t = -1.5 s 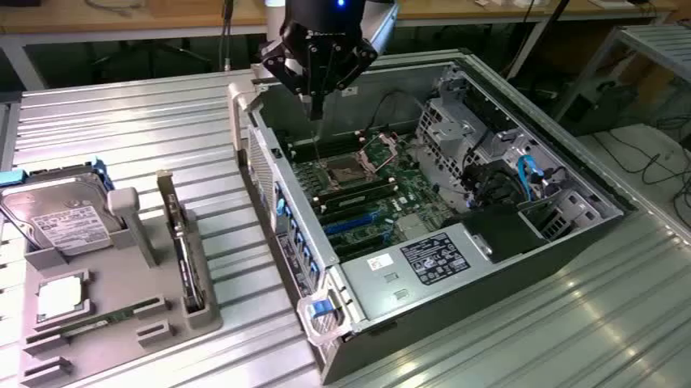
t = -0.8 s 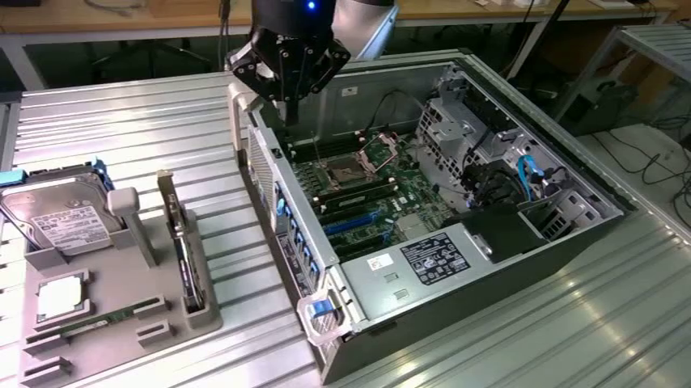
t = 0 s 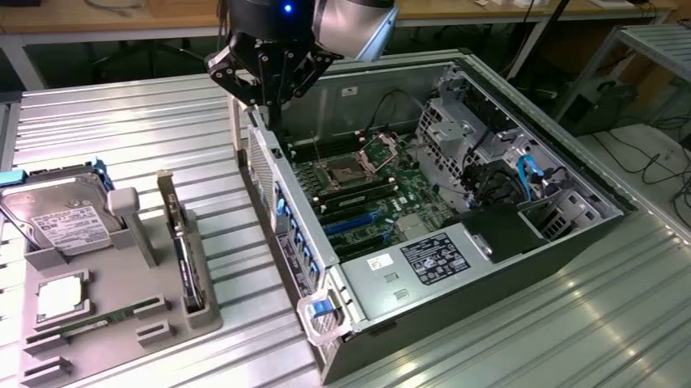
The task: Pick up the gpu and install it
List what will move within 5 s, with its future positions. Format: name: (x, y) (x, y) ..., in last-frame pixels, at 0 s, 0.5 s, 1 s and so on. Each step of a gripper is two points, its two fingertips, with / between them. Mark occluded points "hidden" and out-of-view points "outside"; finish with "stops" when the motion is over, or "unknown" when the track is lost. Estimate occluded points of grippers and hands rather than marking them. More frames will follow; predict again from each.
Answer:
gripper: (273, 125)/(273, 125) (269, 126)/(269, 126) (267, 127)/(266, 127) (263, 128)/(262, 128) (258, 130)/(257, 130) (254, 131)/(253, 131) (251, 132)/(250, 132) (248, 134)/(248, 134) (246, 136)/(246, 136) (244, 138)/(243, 138) (240, 140)/(240, 140)

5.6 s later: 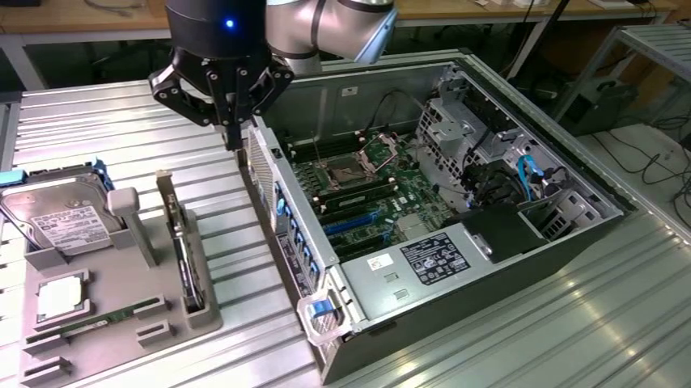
gripper: (235, 144)/(234, 144) (225, 149)/(225, 149) (222, 152)/(221, 153) (221, 155)/(220, 156) (216, 156)/(216, 156) (212, 158)/(211, 158) (208, 160)/(207, 160) (203, 163)/(203, 163) (198, 166)/(198, 166) (189, 170)/(188, 170) (178, 173)/(177, 174)

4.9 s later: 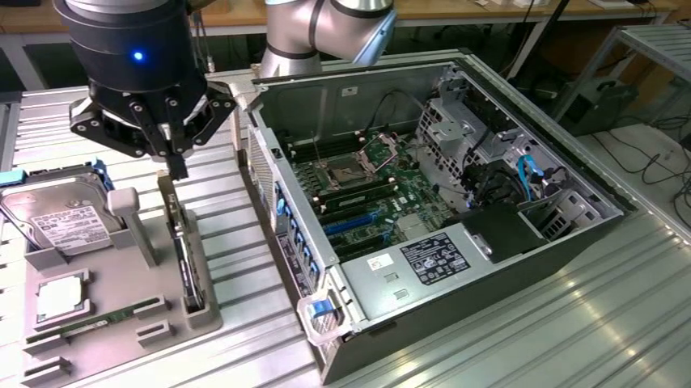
gripper: (180, 173)/(179, 173) (169, 176)/(168, 176) (155, 180)/(155, 180) (153, 180)/(152, 180) (153, 180)/(152, 180) (153, 180)/(152, 180) (159, 179)/(146, 182) (169, 176)/(134, 184) stops

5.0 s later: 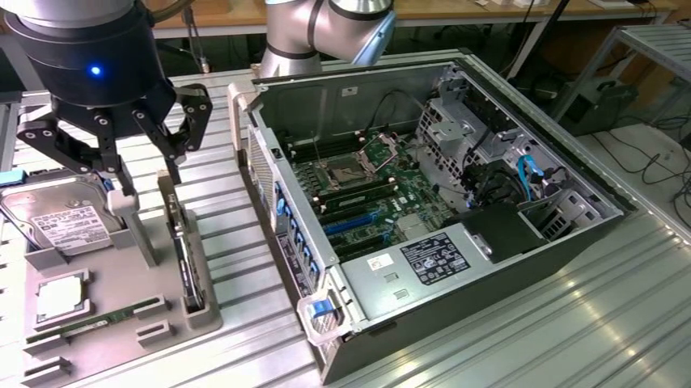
gripper: (174, 179)/(132, 188) (174, 179)/(132, 189) (174, 180)/(133, 189) (175, 181)/(134, 191) (177, 182)/(136, 192) (178, 183)/(137, 193) (179, 184)/(139, 194) (180, 185)/(141, 196) (182, 187)/(142, 198) stops

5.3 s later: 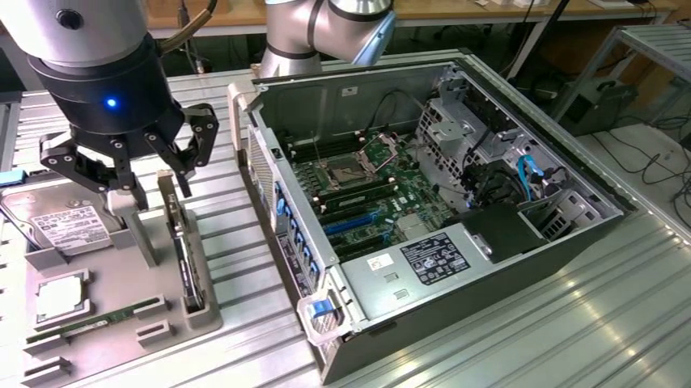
gripper: (185, 192)/(146, 202) (185, 193)/(147, 204) (186, 195)/(148, 206) (187, 196)/(149, 207) (188, 198)/(151, 209) (189, 201)/(152, 212) (190, 203)/(154, 214) (192, 206)/(155, 218) (195, 209)/(159, 221) (195, 213)/(159, 223) (194, 217)/(158, 226)

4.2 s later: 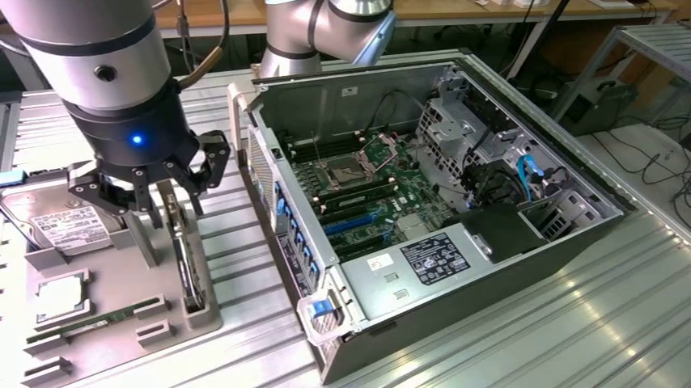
gripper: (197, 210)/(161, 222) (193, 214)/(157, 225) (195, 219)/(159, 228) (194, 224)/(158, 233) (194, 229)/(160, 238) (195, 231)/(161, 241) (196, 234)/(162, 244) (197, 239)/(164, 249) (198, 243)/(165, 253) (199, 247)/(166, 257) (200, 252)/(169, 262)

